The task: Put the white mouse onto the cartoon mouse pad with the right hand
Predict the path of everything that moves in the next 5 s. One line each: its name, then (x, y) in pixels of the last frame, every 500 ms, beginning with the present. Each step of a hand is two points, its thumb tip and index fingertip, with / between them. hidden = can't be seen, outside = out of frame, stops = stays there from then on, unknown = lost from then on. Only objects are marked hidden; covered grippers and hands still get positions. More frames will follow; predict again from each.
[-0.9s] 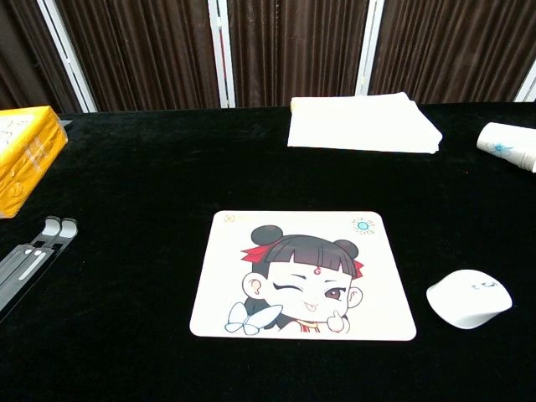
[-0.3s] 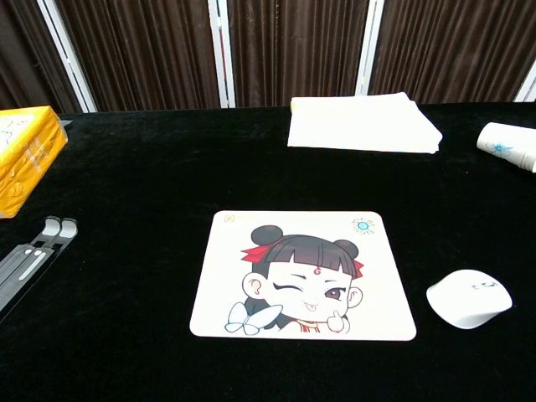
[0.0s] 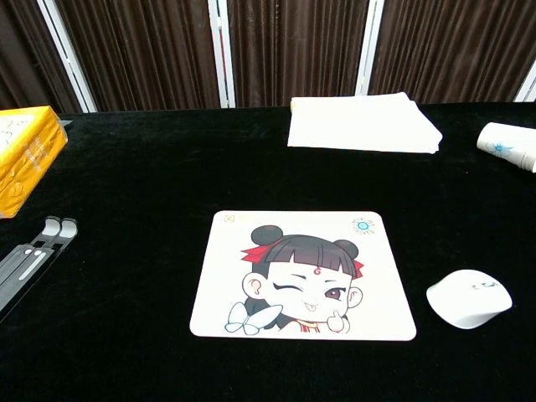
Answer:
white computer mouse: (469, 298) (469, 298) (469, 298) (469, 298) (469, 297) (466, 294) (430, 271) (364, 241) (303, 231) (279, 283) (284, 288)
five-fingered robot hand: outside outside (534, 324)/(491, 255) (507, 327)/(461, 257) (482, 332)/(440, 265) (475, 324)/(439, 269) (435, 301)/(400, 250) (375, 270)/(338, 225) (332, 249)/(278, 221) (298, 294)/(249, 274) (305, 298)/(254, 281)

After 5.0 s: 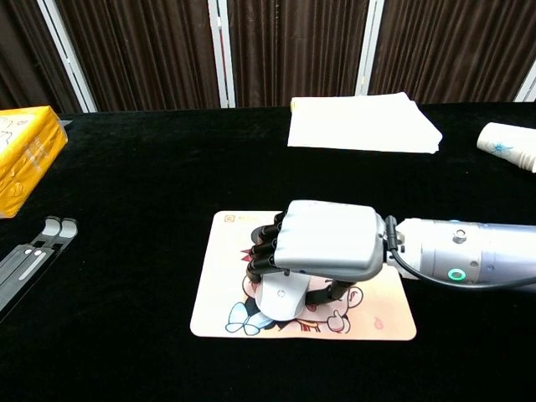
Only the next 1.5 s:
white computer mouse: (284, 288) (290, 271) (286, 269) (285, 268)
five-fingered robot hand: (305, 298)/(254, 281) (312, 286)/(257, 267) (340, 264)/(260, 235) (413, 238)/(339, 175)

